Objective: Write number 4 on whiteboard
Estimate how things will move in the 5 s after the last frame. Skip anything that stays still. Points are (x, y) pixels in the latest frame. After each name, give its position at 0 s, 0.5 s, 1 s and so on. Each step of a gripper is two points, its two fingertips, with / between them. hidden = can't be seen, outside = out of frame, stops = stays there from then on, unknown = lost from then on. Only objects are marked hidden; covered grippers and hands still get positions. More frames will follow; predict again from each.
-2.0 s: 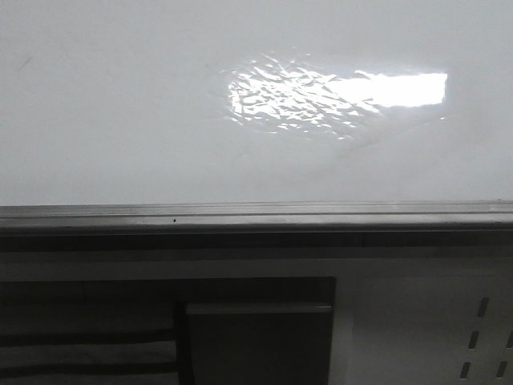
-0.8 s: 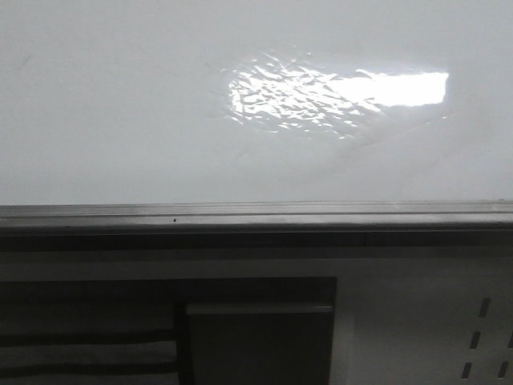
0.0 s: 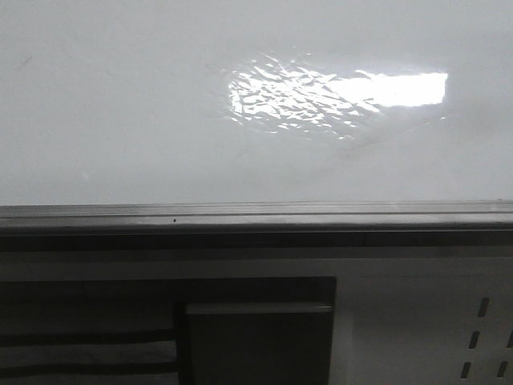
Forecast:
tape-wrapped black marker: hidden hidden hidden hidden hidden hidden hidden hidden (102, 8) (187, 9) (225, 6)
robot's left gripper: outside outside outside outside outside outside outside (26, 16)/(35, 18) (136, 2)/(138, 6) outside outside

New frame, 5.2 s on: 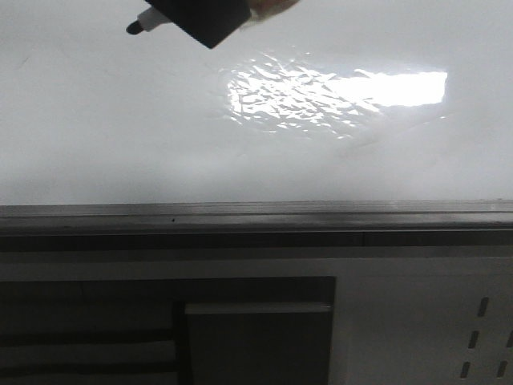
tape-wrapped black marker: (228, 3) (233, 5) (264, 11) (366, 14) (404, 12) (357, 37) (297, 83) (353, 72) (333, 128) (341, 20) (335, 32)
robot's left gripper: outside outside outside outside outside outside outside outside outside outside outside/(324, 12)
robot's right gripper: outside outside outside outside outside (362, 9)/(371, 11) (317, 66)/(327, 66) (375, 47)/(385, 47) (355, 98)/(363, 97) outside outside

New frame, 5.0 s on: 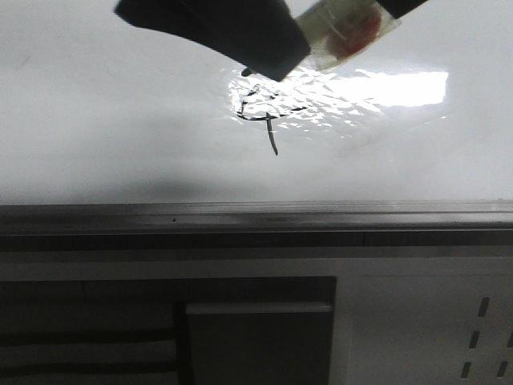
tape-wrapped black marker: (335, 32) (341, 37) (345, 40) (231, 19) (140, 2) hidden hidden hidden hidden hidden hidden
robot's left gripper: outside/(324, 12) (332, 20)/(342, 35) (332, 32)/(336, 39) (330, 32)/(334, 38) outside outside outside outside outside outside outside

